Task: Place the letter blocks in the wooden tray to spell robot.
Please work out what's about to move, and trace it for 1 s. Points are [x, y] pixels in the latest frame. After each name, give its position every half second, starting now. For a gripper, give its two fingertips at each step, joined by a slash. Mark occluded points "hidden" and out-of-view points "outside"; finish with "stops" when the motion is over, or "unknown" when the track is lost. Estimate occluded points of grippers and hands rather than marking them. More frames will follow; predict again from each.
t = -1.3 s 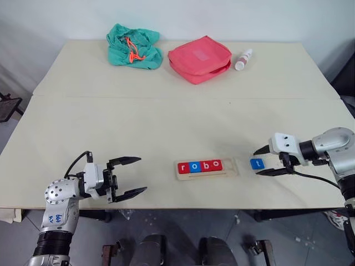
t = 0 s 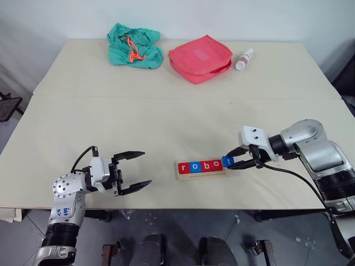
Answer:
left gripper: [145, 153]/[152, 181] [141, 148]/[150, 174] [135, 142]/[148, 166]
right gripper: [226, 156]/[227, 168] [238, 151]/[238, 167] [251, 144]/[249, 167]

